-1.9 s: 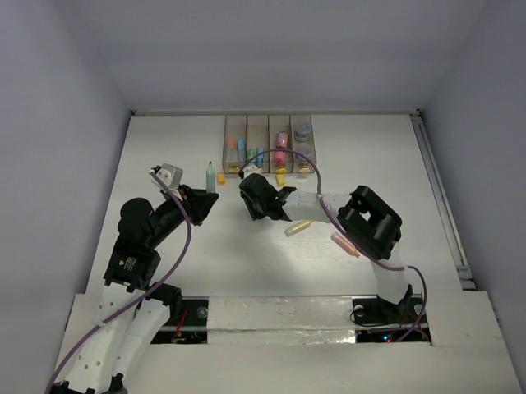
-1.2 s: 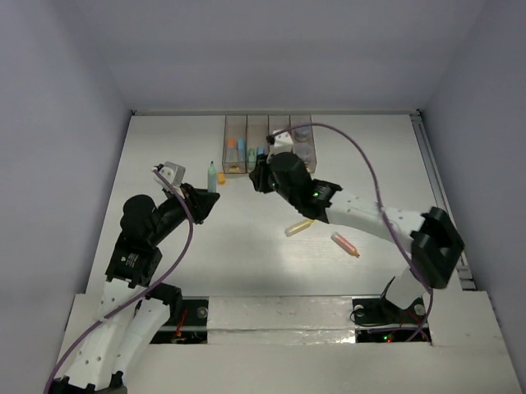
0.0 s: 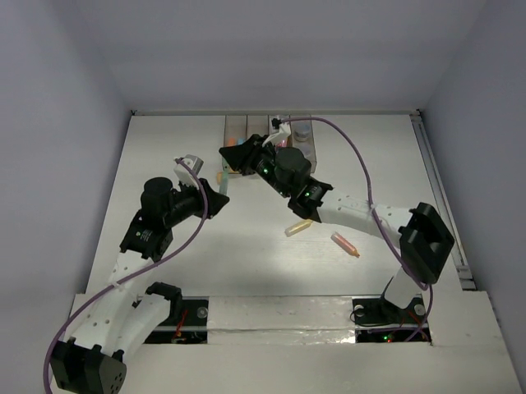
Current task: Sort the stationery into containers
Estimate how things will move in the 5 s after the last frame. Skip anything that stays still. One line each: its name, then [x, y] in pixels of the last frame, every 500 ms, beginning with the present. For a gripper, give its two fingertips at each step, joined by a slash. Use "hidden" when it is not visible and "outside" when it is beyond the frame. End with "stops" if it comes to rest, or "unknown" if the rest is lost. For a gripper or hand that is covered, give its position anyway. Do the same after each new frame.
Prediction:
green highlighter: [224, 185] [224, 185] [222, 184] [219, 182] [217, 183] [219, 194] [219, 208] [219, 216] [228, 181] [235, 149] [234, 153]
green cap: [225, 161] [224, 163] [224, 164] [223, 166] hidden [222, 186] [220, 196] [222, 205] [231, 168] [239, 138] [238, 145]
left gripper: [219, 193]/[229, 199] [219, 193]/[229, 199] [219, 193]/[229, 198] [216, 192]/[226, 197] [214, 193]/[224, 198] [216, 203]/[225, 209] [216, 218]/[225, 224] [215, 225]/[223, 232] [208, 206]/[226, 215] [200, 188]/[228, 198] [197, 187]/[226, 198]
right gripper: [224, 156]/[219, 149] [222, 158]/[218, 152] [222, 159]/[217, 153] [219, 163]/[214, 156] [216, 167]/[212, 160] [219, 178]/[215, 172] [220, 195]/[216, 188] [222, 205]/[218, 199] [232, 168]/[228, 161] [236, 135]/[238, 131] [236, 139]/[250, 143]

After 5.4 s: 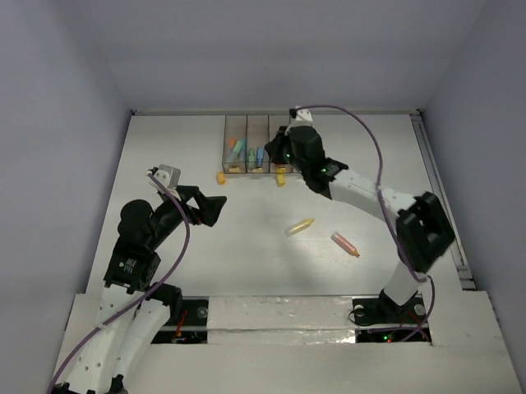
yellow highlighter: [298, 227] hidden hidden hidden hidden [241, 186] [222, 185] [219, 183] [215, 182] stops
left gripper: [198, 187]/[227, 198] [198, 188]/[225, 198] [198, 188]/[223, 198] [197, 189]/[221, 199] [204, 190]/[227, 200] [211, 190]/[233, 201] stops
right gripper: [265, 148]/[276, 160] [273, 175]/[284, 185] [278, 200]/[288, 205] [283, 225]/[292, 225] [264, 206]/[266, 203] [240, 187]/[235, 180] [220, 186]/[215, 180] [231, 196]/[220, 181] [267, 199]/[264, 189] [282, 192]/[293, 192] [277, 189]/[287, 189]

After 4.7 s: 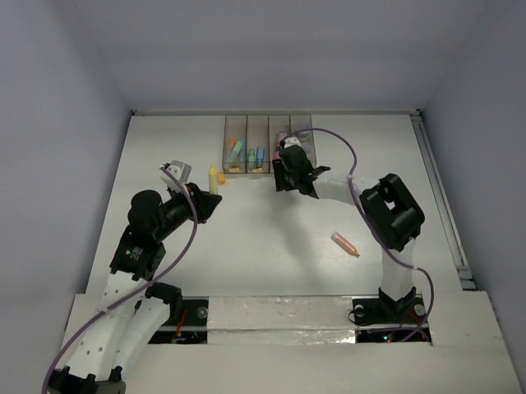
yellow cap: hidden hidden hidden hidden hidden hidden [243, 150] [226, 152] [218, 156] [217, 163] [216, 169]
right gripper: [277, 191]/[288, 190] [278, 188]/[285, 188] [276, 199]/[284, 198] [275, 210]/[282, 209] [274, 220]/[281, 218] [273, 209]/[280, 208] [241, 154]/[236, 148] [223, 157]/[218, 150] [215, 160]/[210, 153] [214, 168]/[209, 161] [213, 174]/[209, 168]

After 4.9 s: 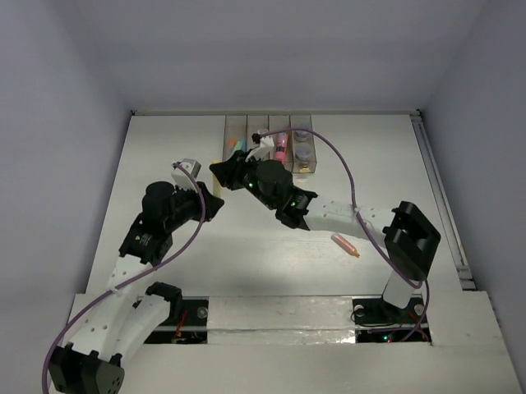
yellow highlighter: [216, 185] [215, 189] [215, 199] [213, 215] [220, 207] [230, 185] [238, 161] [242, 152] stops
yellow cap: [216, 168] [216, 172] [217, 183] [214, 200] [222, 191] [231, 170] [239, 149] [242, 142] stops
left gripper: [215, 195]/[224, 201] [212, 200]/[222, 205] [212, 210]/[221, 216] [210, 224]/[219, 232] [204, 197]/[225, 209] [200, 186]/[226, 198] [196, 187]/[224, 197] [195, 188]/[224, 199] [195, 191]/[223, 205] [195, 193]/[223, 209] [195, 195]/[223, 212]
right gripper: [214, 173]/[210, 167] [213, 177]/[209, 170] [214, 187]/[210, 181] [213, 204]/[208, 197] [220, 194]/[216, 187] [227, 174]/[229, 171] [231, 154]/[243, 155] [270, 180]/[287, 185] [313, 226]/[339, 225] [325, 238]/[354, 230] [329, 246]/[345, 242]

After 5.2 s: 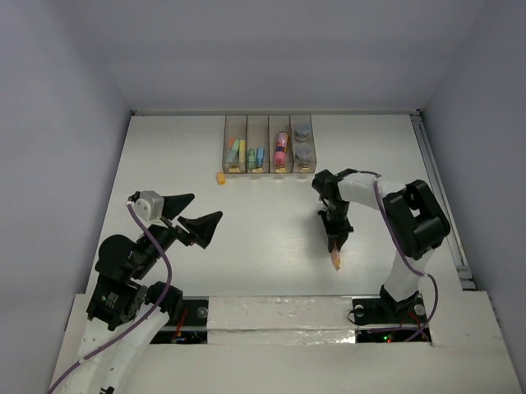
orange highlighter: [335, 254] [283, 229] [273, 229] [273, 229] [272, 228] [290, 226] hidden [287, 211] [279, 205] [275, 206] [271, 204]
left gripper: [194, 195]/[223, 213] [195, 195]/[224, 212] [196, 194]/[225, 210] [196, 193]/[225, 209] [196, 192]/[225, 207] [196, 192]/[224, 206] [196, 192]/[226, 206] [197, 192]/[226, 206] [197, 192]/[227, 206] [198, 192]/[228, 206] [204, 191]/[232, 204]
right gripper: [330, 251]/[339, 250] [281, 222]/[289, 229] [271, 214]/[284, 223] [260, 231]/[277, 227] [266, 238]/[277, 235] [281, 238]/[293, 235] [275, 237]/[289, 233] [277, 221]/[293, 219] [269, 212]/[283, 210] [269, 210]/[279, 208] [267, 207]/[274, 205]

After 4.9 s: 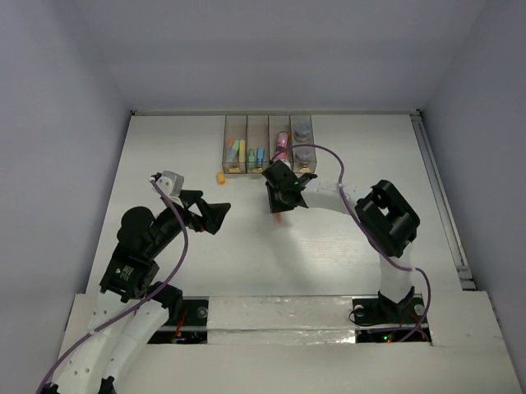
orange highlighter: [276, 209] [248, 185] [230, 181] [221, 184] [211, 183] [195, 181] [189, 181] [192, 182] [193, 181] [200, 181] [201, 181]
left gripper: [202, 192]/[231, 204] [212, 188]/[236, 204] [214, 186]/[237, 203] [216, 190]/[231, 200] [211, 192]/[223, 197] [195, 191]/[208, 193] [190, 192]/[204, 193] [193, 193]/[206, 194] [194, 192]/[208, 193] [200, 191]/[214, 194] [201, 191]/[215, 195]
right gripper: [272, 213]/[281, 211] [247, 185]/[245, 180] [229, 182]/[224, 176] [219, 187]/[214, 181] [220, 186]/[218, 182] [225, 177]/[233, 185] [221, 195]/[234, 196] [212, 192]/[225, 190] [223, 196]/[230, 196] [248, 220]/[256, 221] [251, 223]/[259, 223]

